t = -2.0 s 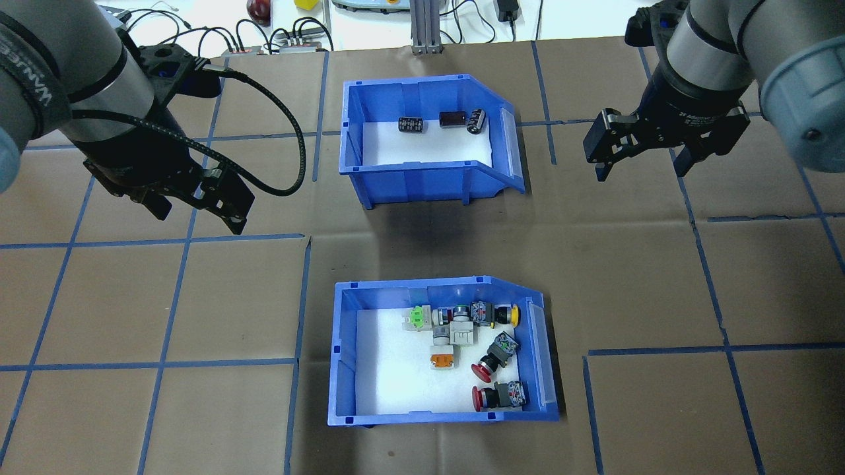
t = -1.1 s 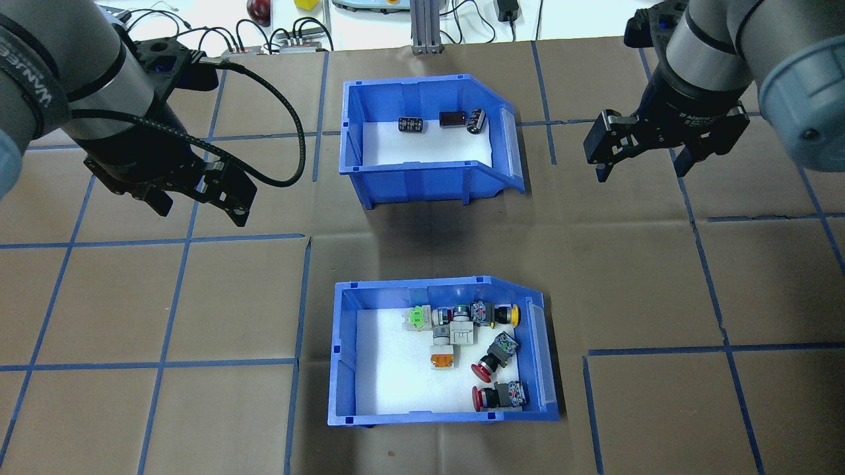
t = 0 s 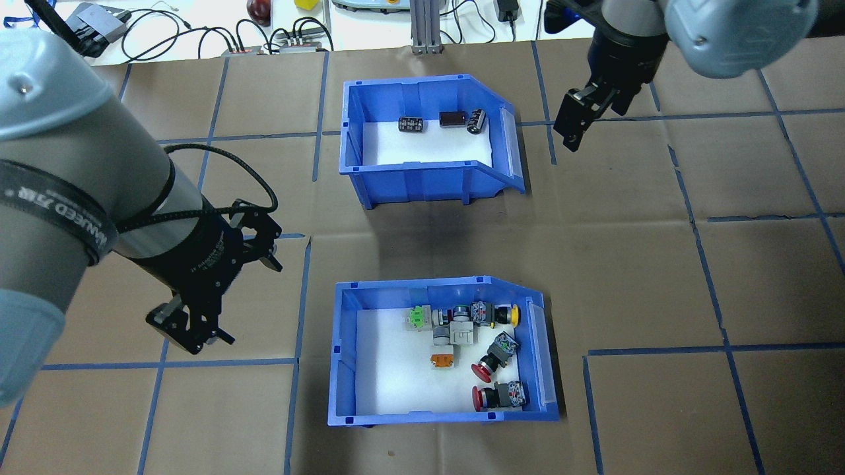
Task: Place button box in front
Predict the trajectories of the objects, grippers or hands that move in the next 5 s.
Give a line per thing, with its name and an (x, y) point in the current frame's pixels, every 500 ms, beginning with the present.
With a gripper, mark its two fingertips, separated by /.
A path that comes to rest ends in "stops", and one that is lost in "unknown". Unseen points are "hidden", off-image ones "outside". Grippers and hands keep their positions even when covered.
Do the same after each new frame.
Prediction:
blue bin with push buttons: (442, 351) (442, 351) (442, 351) (442, 351) (442, 351) (442, 351) (445, 355) (441, 342) (425, 251) (431, 162) (446, 119)
blue bin with black capacitors: (430, 141) (430, 141) (430, 141) (430, 141) (430, 141) (429, 140) (458, 102) (540, 80) (654, 84) (704, 135) (702, 171)
robot's left gripper: (228, 333)/(272, 269) (316, 406)/(336, 333) (364, 472)/(373, 399) (383, 467)/(389, 395) (404, 448)/(409, 380) (413, 451)/(416, 407) (418, 439)/(419, 433) (426, 417)/(426, 417) (402, 299)/(402, 299) (427, 204)/(427, 204) (442, 159)/(442, 159)
robot's right gripper: (569, 145)/(614, 112) (472, 128)/(494, 86) (419, 159)/(424, 116) (413, 187)/(412, 147) (415, 188)/(415, 176) (414, 177)/(414, 172) (443, 137)/(443, 134) (555, 101)/(554, 97) (663, 119)/(662, 115) (706, 180)/(705, 176) (699, 218)/(698, 214)

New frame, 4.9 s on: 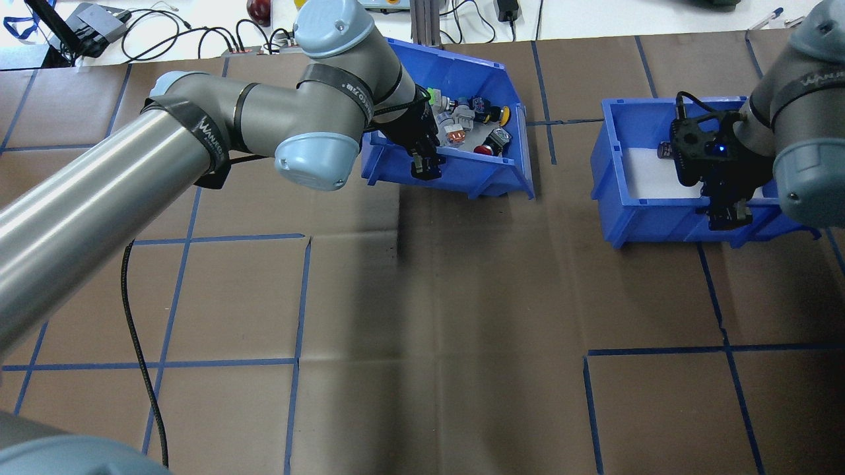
blue bin with push buttons: (445, 119) (449, 120) (447, 123) (438, 134) stops
blue bin with black capacitors: (704, 170) (696, 175) (692, 180) (691, 182) (688, 188) (659, 214) (604, 243) (537, 270) (480, 298) stops
robot's left gripper: (442, 163)/(442, 163) (445, 159)/(445, 159) (442, 169)/(441, 155) (426, 177)/(423, 134) (403, 164)/(405, 117) (329, 176)/(366, 130) (243, 205)/(311, 179) (219, 242)/(293, 240) (218, 273)/(290, 275) (211, 269)/(283, 273) (188, 255)/(260, 257)
robot's right gripper: (701, 215)/(700, 210) (698, 223)/(697, 218) (695, 228)/(694, 223) (694, 229)/(693, 224) (690, 236)/(689, 231) (656, 268)/(656, 263) (591, 300)/(590, 295) (520, 333)/(520, 327) (463, 361)/(462, 355) (470, 381)/(464, 327) (464, 371)/(461, 310)

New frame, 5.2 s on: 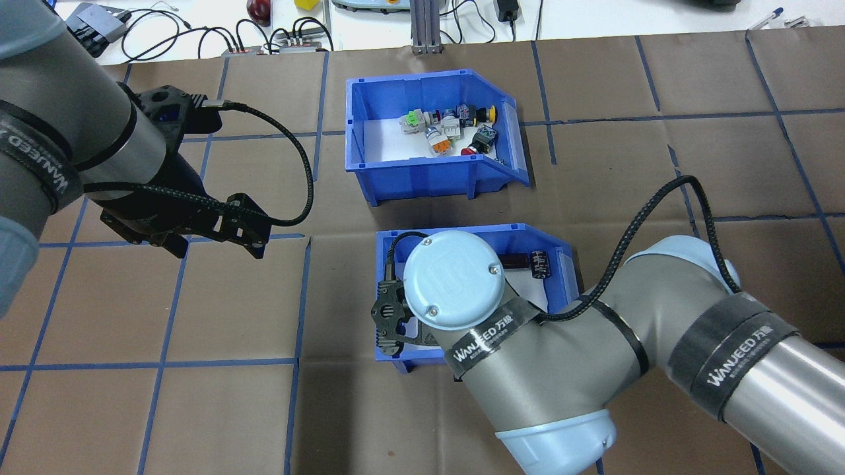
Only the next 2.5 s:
robot's right gripper: (466, 362)/(464, 299) (525, 309)/(538, 246) (593, 243)/(630, 192) (604, 203)/(667, 178) (605, 187)/(678, 184) (606, 182)/(681, 186)

